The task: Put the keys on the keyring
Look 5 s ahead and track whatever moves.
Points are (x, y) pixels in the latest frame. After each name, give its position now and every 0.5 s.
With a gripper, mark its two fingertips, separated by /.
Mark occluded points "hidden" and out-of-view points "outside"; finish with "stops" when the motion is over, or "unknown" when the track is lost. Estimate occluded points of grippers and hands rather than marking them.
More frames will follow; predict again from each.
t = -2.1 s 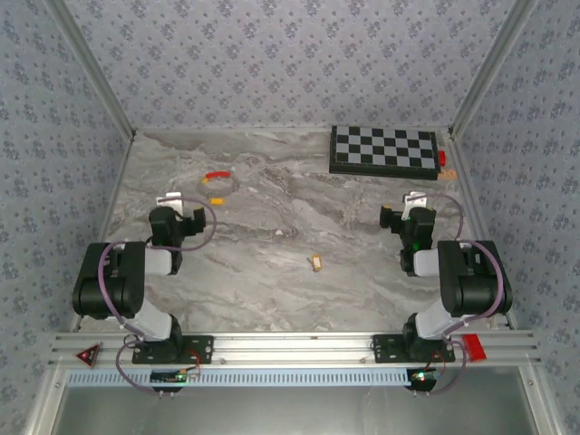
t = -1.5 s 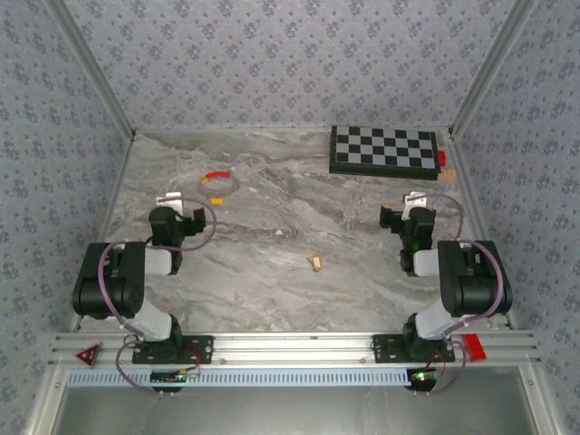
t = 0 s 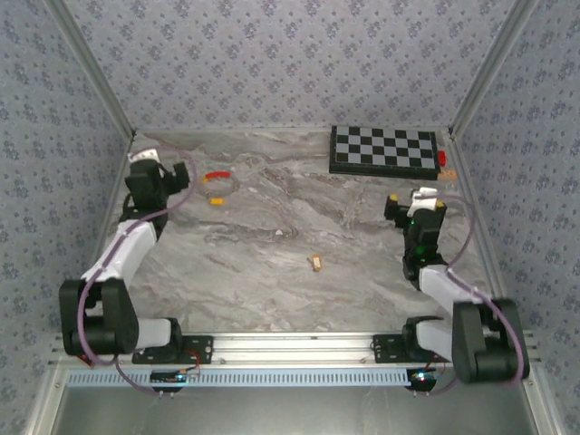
large metal keyring with red grip: (218, 184) (218, 184) (218, 184) (218, 184) (219, 184) (223, 186) (233, 193) hidden (256, 238) stops
robot's left gripper: (142, 177)/(175, 167) (152, 186)/(181, 169) (195, 199)/(222, 189) (214, 182)/(230, 177) (221, 183)/(235, 180) (226, 188)/(242, 184) (248, 206)/(264, 203) (258, 242)/(276, 240) (226, 254)/(238, 246) (236, 255)/(243, 249) (236, 256)/(242, 250)
robot's right gripper: (397, 196)/(430, 201) (402, 182)/(429, 196) (338, 208)/(366, 213) (334, 216)/(362, 220) (333, 218)/(361, 222) (330, 218)/(358, 222) (327, 220)/(355, 223) (320, 225)/(349, 225) (310, 224)/(339, 217) stops

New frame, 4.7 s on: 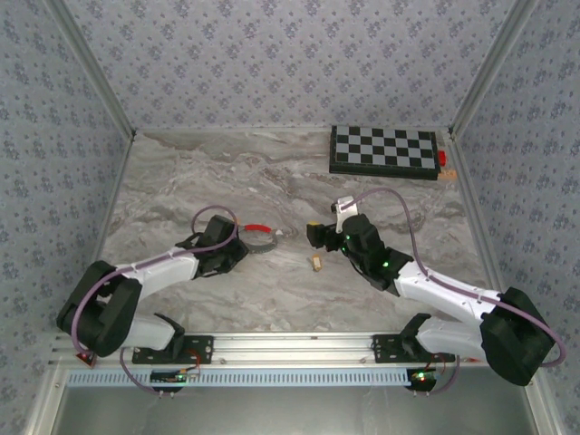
large metal keyring with red grip: (256, 238) (256, 240) (257, 238) hidden hidden (261, 228) (272, 237) (281, 256) (281, 256) (281, 256) (265, 263)
robot's left gripper: (236, 257)/(243, 251) (237, 255)/(239, 253) (237, 242)/(237, 242) (233, 220)/(234, 220) (250, 211)/(250, 211) (261, 203)/(261, 203) (270, 206)/(270, 207) (261, 212)/(267, 215) (275, 239)/(282, 242) (269, 253)/(274, 254) (232, 270)/(238, 270)
robot's right gripper: (312, 223)/(337, 217) (311, 225)/(336, 218) (310, 225)/(336, 218) (310, 226)/(335, 219) (309, 227)/(329, 218) (307, 221)/(320, 214) (300, 215)/(310, 206) (301, 217)/(315, 209) (329, 227)/(346, 223) stops

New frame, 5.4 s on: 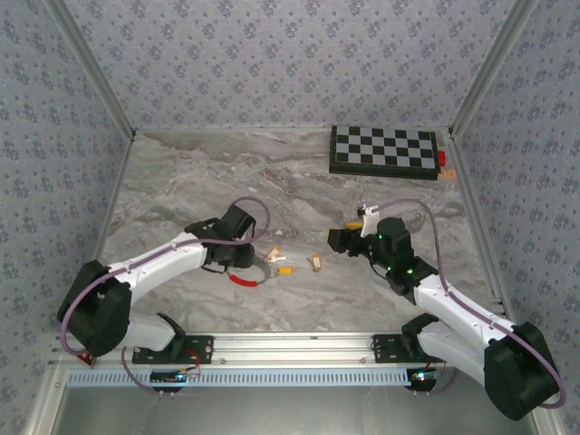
large metal keyring with red grip: (248, 271) (248, 271) (248, 272) (249, 272) (250, 275) (250, 275) (249, 275) (248, 275) (251, 270) (261, 247) (271, 225)
robot's left gripper: (238, 257)/(247, 258) (251, 249)/(259, 252) (256, 250)/(265, 254) (255, 250)/(263, 255) (260, 255)/(266, 260) (259, 252)/(265, 256) (256, 255)/(260, 258) (252, 256)/(257, 259) (254, 256)/(254, 256) (265, 217)/(265, 217) (275, 208)/(275, 208)
robot's right gripper: (329, 230)/(346, 226) (327, 231)/(344, 228) (326, 232)/(343, 228) (326, 233)/(342, 228) (325, 233)/(342, 229) (325, 233)/(341, 229) (325, 233)/(341, 229) (324, 233)/(341, 229) (324, 233)/(341, 229) (322, 227)/(338, 221) (309, 210)/(321, 203)

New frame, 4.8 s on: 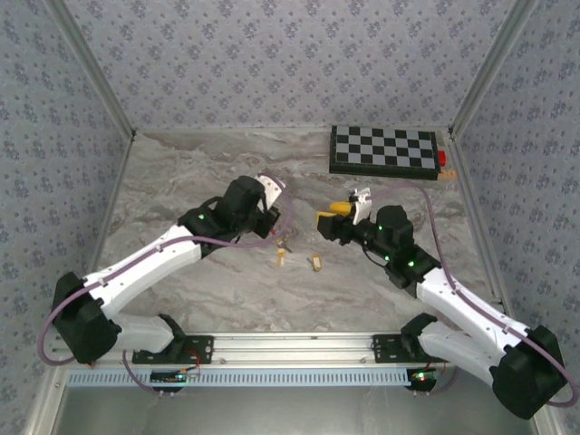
large metal keyring with red grip: (269, 227) (274, 220) (284, 223) (292, 212) stops
robot's left gripper: (272, 207)/(272, 207) (276, 208)/(276, 208) (284, 210)/(284, 210) (289, 206)/(289, 206) (289, 201)/(289, 201) (291, 204)/(291, 204) (291, 203)/(291, 203) (288, 201)/(292, 207) (280, 198)/(285, 203) (285, 202)/(289, 208) (286, 200)/(289, 205)
robot's right gripper: (317, 214)/(330, 207) (302, 215)/(311, 208) (295, 212)/(299, 206) (290, 217)/(292, 213) (300, 210)/(302, 205) (294, 208)/(296, 203) (293, 206)/(293, 206) (296, 207)/(296, 207) stops

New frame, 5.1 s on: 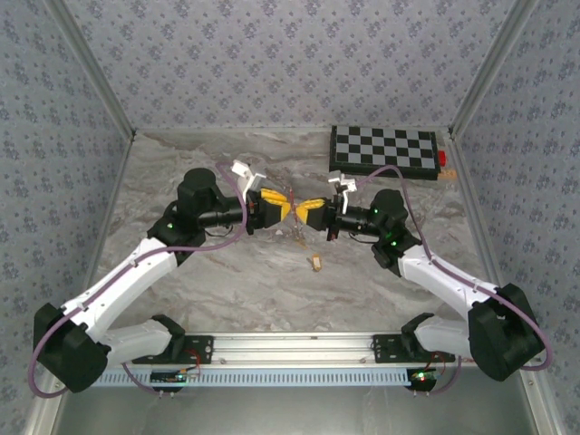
large metal keyring with red grip: (294, 208) (294, 221) (294, 222) (294, 223) (295, 221) (295, 215) (293, 208) (298, 204) (300, 202) (298, 205) (296, 208)
robot's left gripper: (286, 200)/(289, 205) (287, 204)/(290, 210) (292, 213)/(293, 215) (294, 215)/(295, 217) (296, 211)/(296, 211) (300, 205)/(300, 205) (299, 198)/(299, 198) (299, 194)/(299, 194) (300, 192)/(300, 192) (300, 191)/(300, 191) (299, 191)/(302, 196)
robot's right gripper: (297, 210)/(297, 210) (296, 217)/(296, 217) (296, 219)/(296, 219) (296, 220)/(296, 220) (301, 216)/(302, 211) (304, 212)/(306, 208) (296, 216)/(298, 212) (313, 199)/(316, 194) (309, 196)/(311, 192) (303, 196)/(304, 194) (307, 199)/(307, 199)

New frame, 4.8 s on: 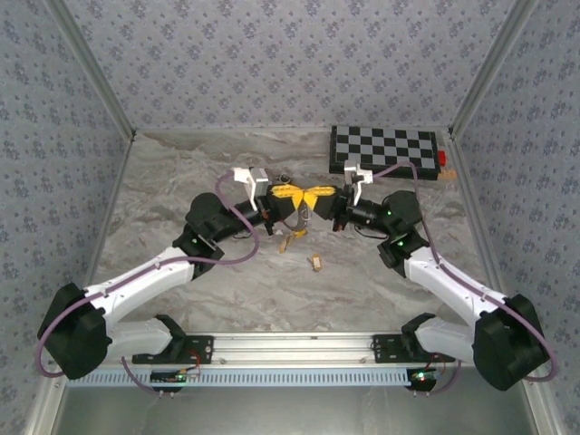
large metal keyring with red grip: (295, 208) (298, 208) (304, 220) (302, 225) (299, 233) (305, 218) (305, 224) (305, 215) (305, 208) stops
robot's left gripper: (301, 190)/(301, 191) (282, 185)/(286, 191) (286, 206)/(288, 213) (293, 211)/(295, 217) (299, 212)/(301, 217) (303, 214)/(303, 214) (301, 210)/(301, 210) (301, 196)/(301, 196) stops
robot's right gripper: (305, 195)/(305, 195) (306, 205)/(306, 205) (308, 217)/(308, 217) (305, 217)/(305, 217) (304, 217)/(304, 217) (308, 218)/(311, 212) (318, 209)/(322, 204) (310, 201)/(313, 197) stops

